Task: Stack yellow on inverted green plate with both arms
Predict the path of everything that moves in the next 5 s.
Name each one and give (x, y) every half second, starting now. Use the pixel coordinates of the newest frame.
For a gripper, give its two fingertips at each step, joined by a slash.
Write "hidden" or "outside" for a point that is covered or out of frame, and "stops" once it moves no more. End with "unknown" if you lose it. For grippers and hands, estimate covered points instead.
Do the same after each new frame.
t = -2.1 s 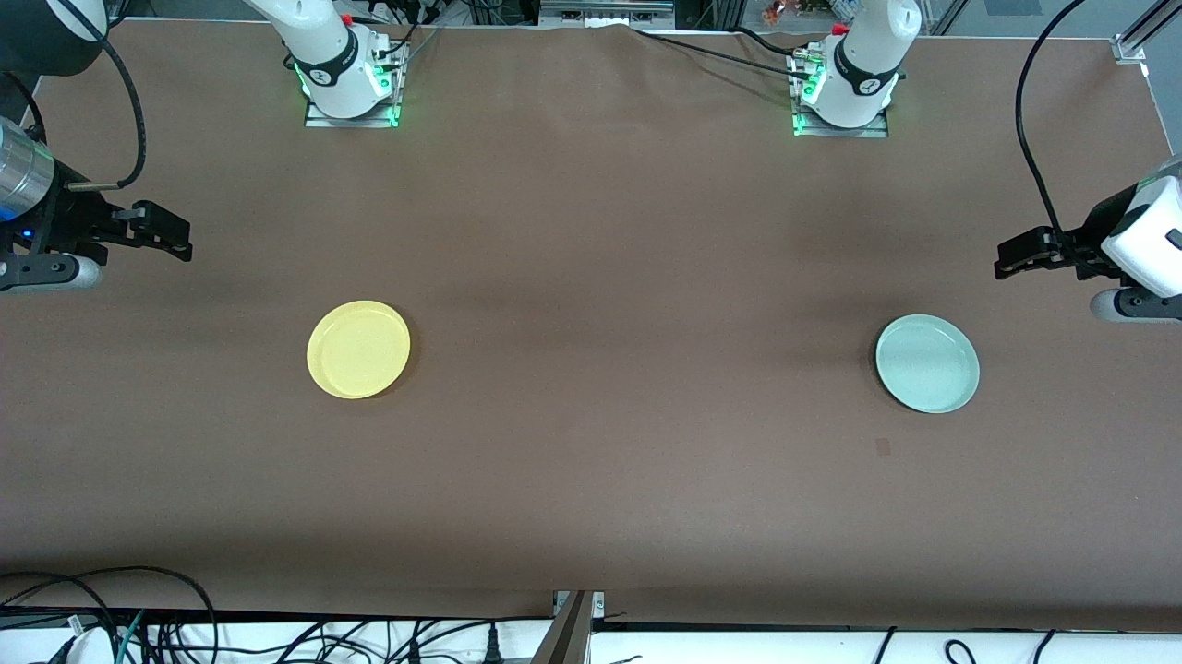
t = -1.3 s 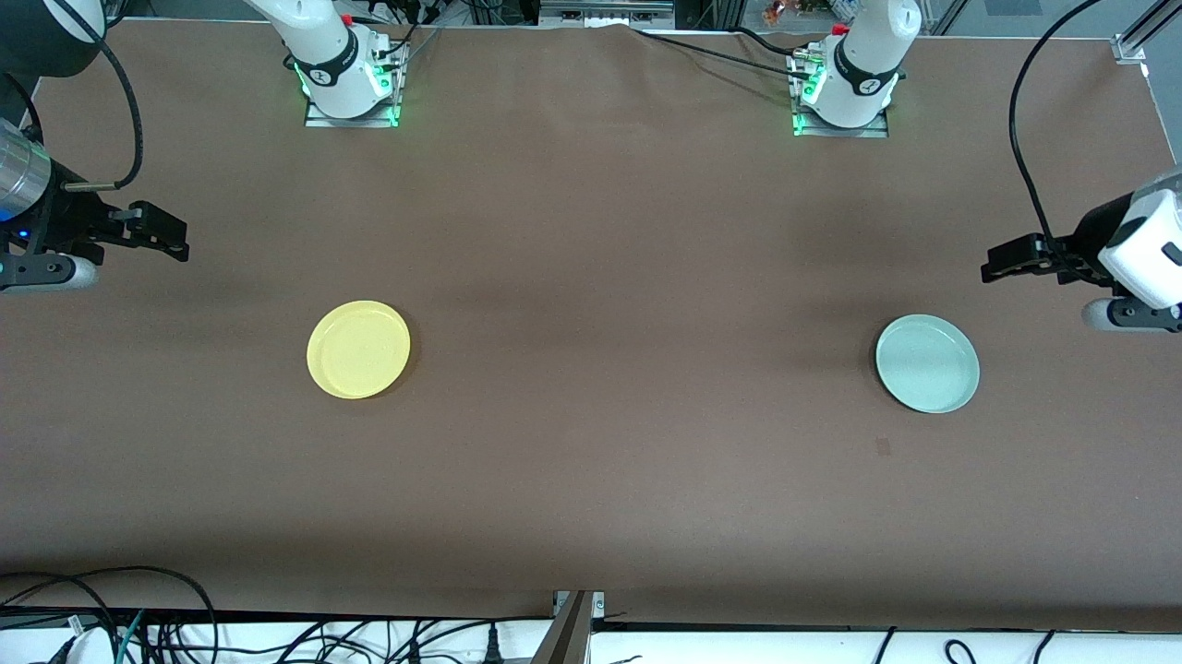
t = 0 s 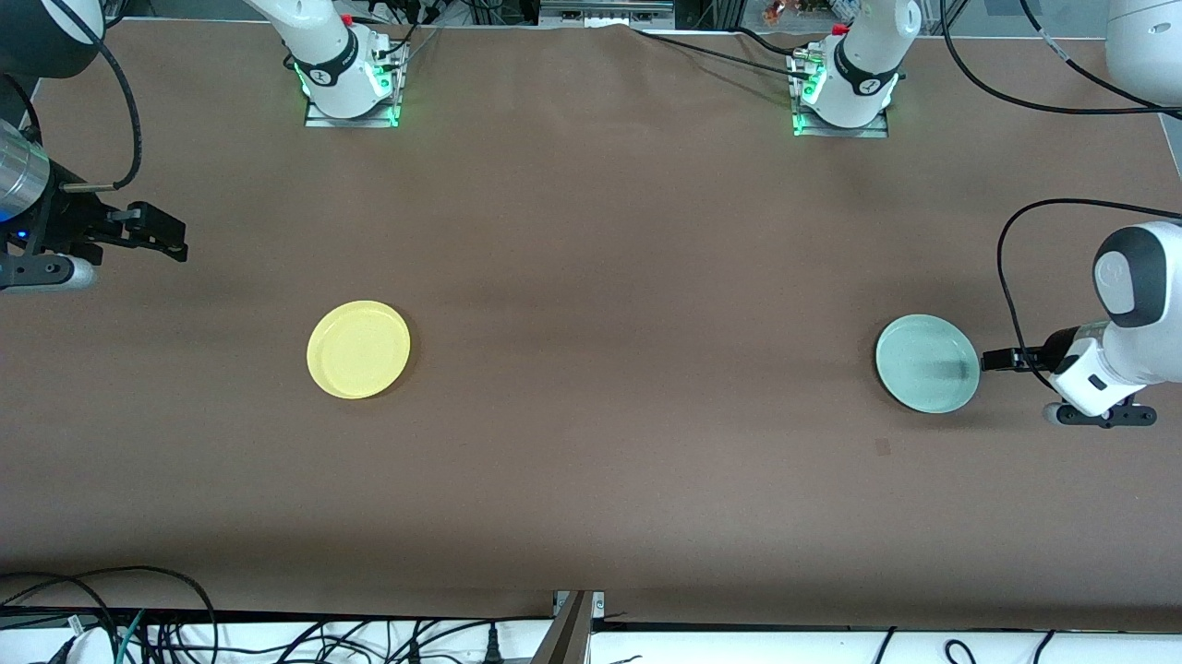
green plate: (927, 363) (927, 363) (927, 363) (927, 363) (927, 363) (927, 363) (926, 363) (929, 368) (935, 377) (903, 381) (822, 368)
robot's left gripper: (985, 364)/(1039, 364) (978, 347)/(1021, 349) (971, 350)/(1004, 353) (968, 356)/(997, 359) (966, 360)/(988, 362) (969, 362)/(978, 363) (967, 362)/(975, 363) (971, 363)/(972, 363) (986, 379)/(986, 379) (966, 390)/(967, 391) (868, 370)/(870, 371)

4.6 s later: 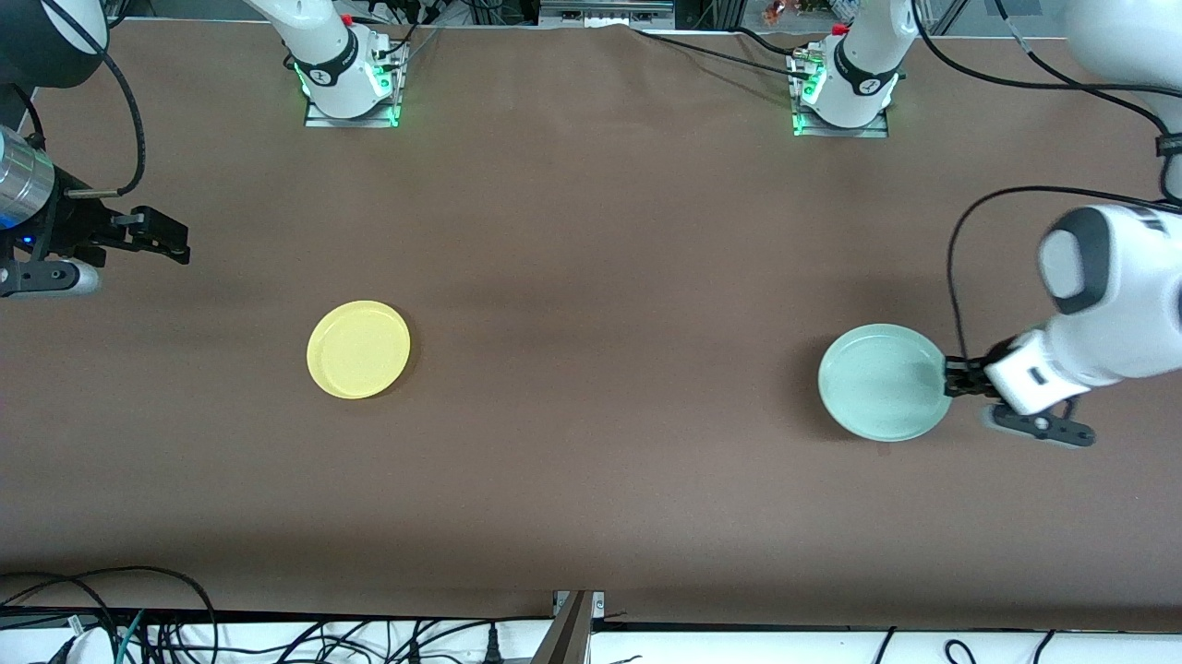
green plate: (885, 382) (800, 363) (750, 352) (674, 335) (632, 328) (604, 305) (605, 309) (621, 326) stops
robot's left gripper: (947, 389)/(948, 389) (843, 355)/(844, 355) (773, 324)/(774, 324) (683, 312)/(684, 311) (630, 305)/(630, 305) (597, 297)/(601, 296) (570, 308)/(603, 317) (557, 308)/(600, 318) (585, 331)/(639, 336) (686, 393)/(746, 391) (856, 424)/(920, 418)
robot's right gripper: (107, 260)/(183, 257) (96, 259)/(172, 258) (92, 259)/(165, 259) (93, 259)/(166, 259) (104, 270)/(176, 270) (111, 277)/(181, 277) (164, 296)/(223, 296) (182, 311)/(235, 314) (229, 335)/(280, 336) (278, 342)/(327, 340) (276, 336)/(323, 326)

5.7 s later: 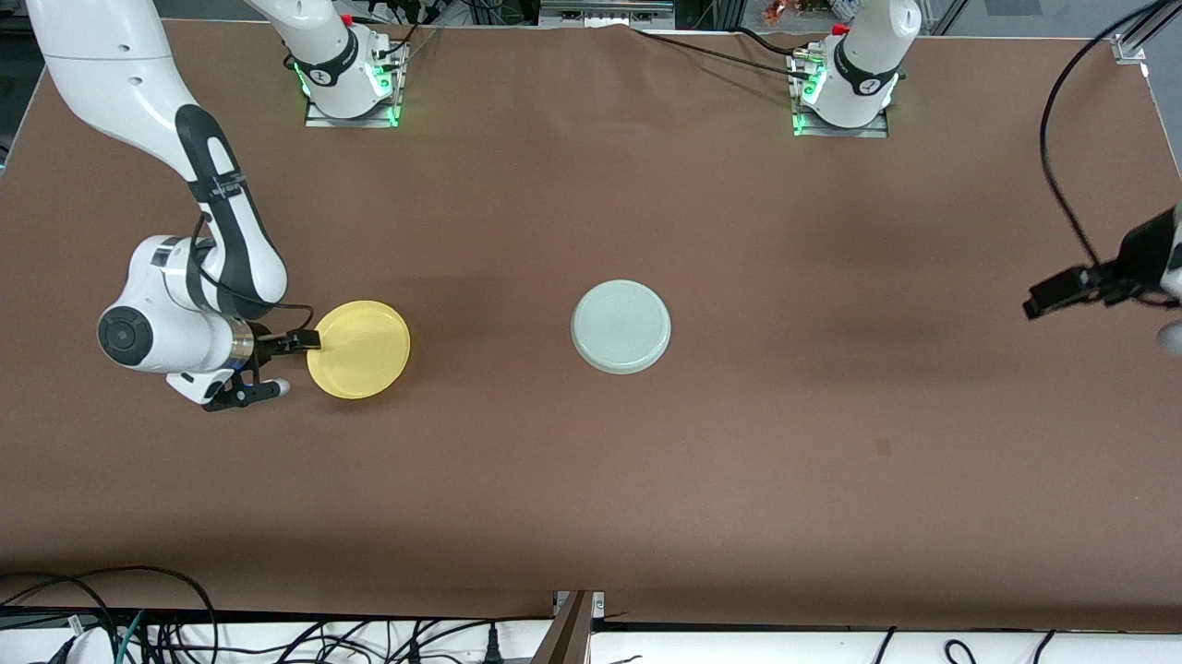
yellow plate: (358, 349) (358, 349) (351, 350) (368, 353) (414, 367) (508, 367) (572, 373) (619, 364) (629, 335) (625, 321) (622, 317)
robot's left gripper: (1026, 313)/(1097, 302) (1013, 257)/(1082, 250) (1009, 256)/(1077, 248) (1010, 257)/(1077, 249) (1014, 258)/(1084, 249) stops
robot's right gripper: (269, 354)/(314, 344) (276, 359)/(319, 351) (300, 358)/(309, 357) (318, 354)/(319, 353) (364, 358)/(366, 358) (459, 351)/(460, 351) (512, 352)/(513, 352) (589, 342)/(590, 343) (578, 308)/(579, 309) (581, 303)/(582, 304) (576, 296)/(577, 297)

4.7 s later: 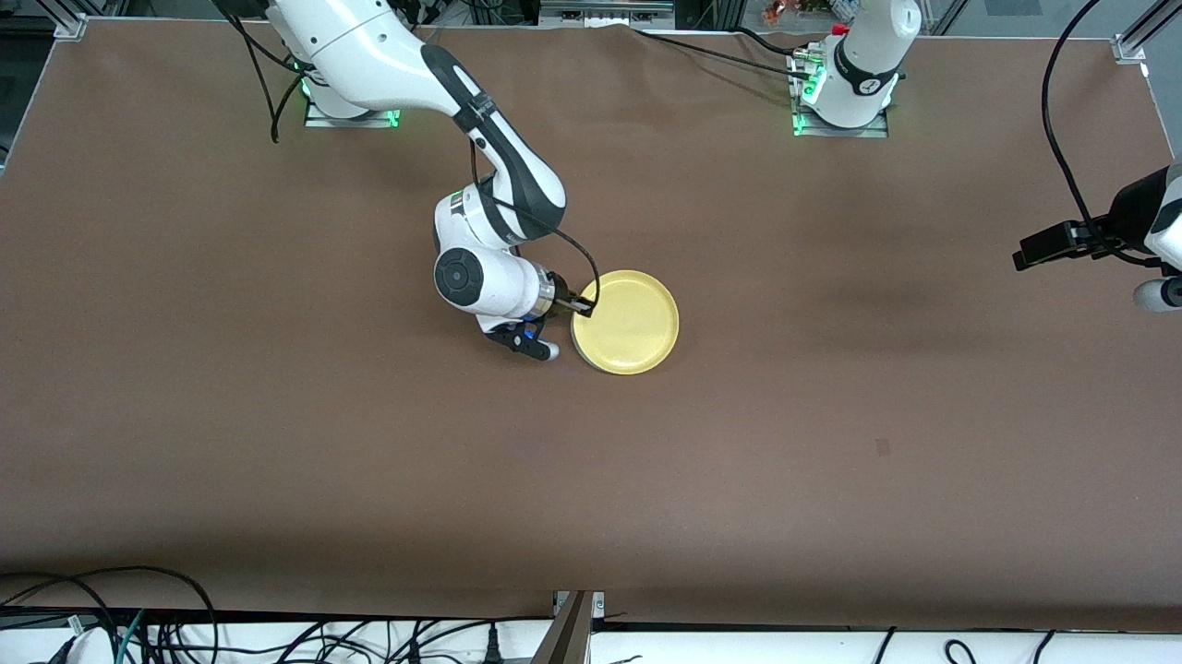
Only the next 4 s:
robot's right gripper: (580, 302)/(581, 303) (577, 295)/(579, 295) (569, 292)/(586, 298) (542, 302)/(582, 319) (372, 330)/(418, 355) (214, 285)/(260, 315) (113, 224)/(163, 248) (140, 208)/(200, 220) (127, 201)/(192, 204)

